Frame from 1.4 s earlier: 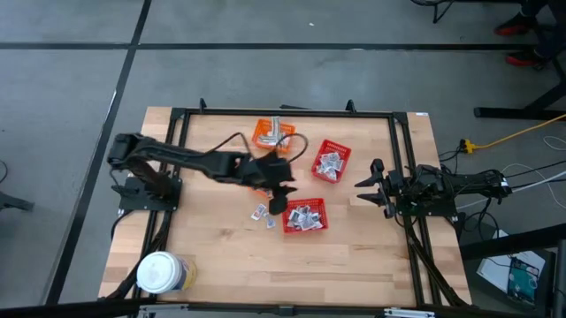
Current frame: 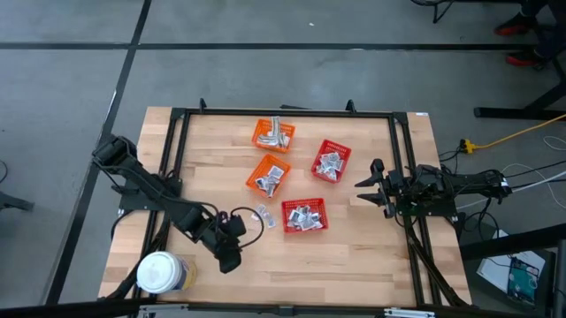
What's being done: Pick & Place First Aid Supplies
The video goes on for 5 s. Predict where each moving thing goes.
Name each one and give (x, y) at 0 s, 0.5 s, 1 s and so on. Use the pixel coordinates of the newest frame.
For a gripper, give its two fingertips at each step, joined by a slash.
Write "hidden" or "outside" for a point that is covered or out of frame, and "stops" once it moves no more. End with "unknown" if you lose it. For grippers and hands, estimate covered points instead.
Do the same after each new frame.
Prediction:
small white wipe packet: (259, 212) (259, 212) (259, 212) (259, 212) (259, 212) (259, 212) hidden hidden hidden (275, 224) (287, 227)
robot's left gripper: (239, 244)/(241, 251) (241, 246)/(242, 254) (246, 241)/(247, 249) (247, 239)/(248, 247) (249, 241)/(250, 249) (257, 223)/(258, 231) (259, 219)/(259, 227) (259, 213)/(259, 221) (256, 222)/(256, 222) (262, 228)/(262, 228) (285, 233)/(285, 234)

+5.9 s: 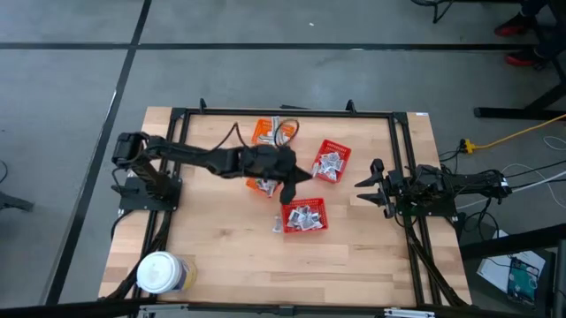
small white wipe packet: (315, 170) (325, 163) stops
robot's left gripper: (312, 177)/(312, 177) (323, 166)/(323, 166) (329, 170)/(329, 170) (322, 165)/(323, 171) (307, 165)/(307, 172) (269, 175)/(270, 181) (254, 208)/(253, 214) (256, 219)/(254, 226) (273, 247)/(270, 253) (280, 245)/(278, 251) (273, 241)/(271, 247)

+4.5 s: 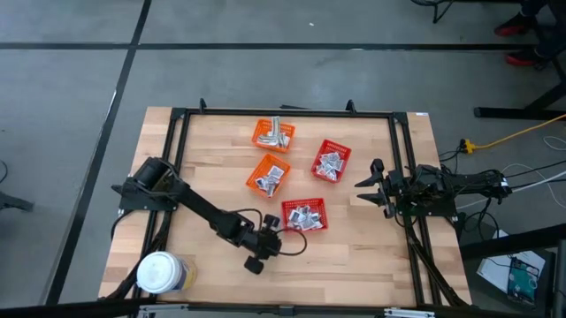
small white wipe packet: (277, 224) (277, 224) (277, 224) (277, 224) hidden hidden hidden hidden (319, 200) (326, 171) (329, 166)
robot's left gripper: (280, 245)/(278, 251) (273, 241)/(271, 247) (273, 230)/(271, 236) (278, 226)/(275, 232) (281, 227)/(277, 232) (276, 231)/(276, 231) (272, 240)/(272, 240) (284, 250)/(284, 250) (312, 227)/(311, 227) (325, 173)/(325, 173) (335, 163)/(335, 163)

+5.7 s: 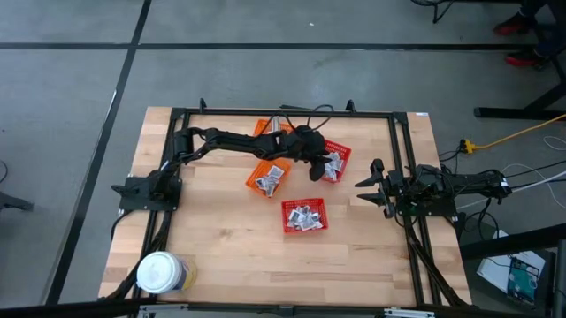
robot's left gripper: (330, 155)/(332, 161) (334, 156)/(335, 161) (301, 148)/(301, 154) (264, 152)/(263, 158) (244, 150)/(243, 155) (235, 147)/(234, 153) (228, 144)/(229, 149) (227, 152)/(229, 157) (228, 166)/(227, 172) (228, 176)/(227, 183) (229, 184)/(227, 191)

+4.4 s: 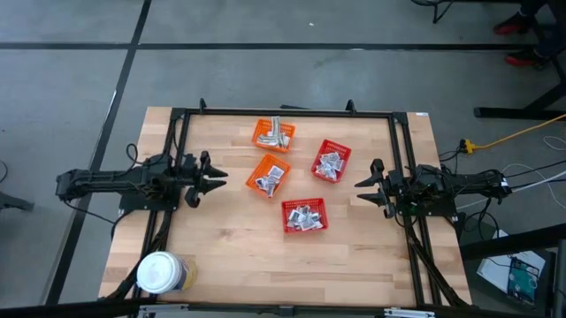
robot's left gripper: (228, 176)/(227, 183) (228, 188)/(226, 194) (229, 179)/(229, 185) stops

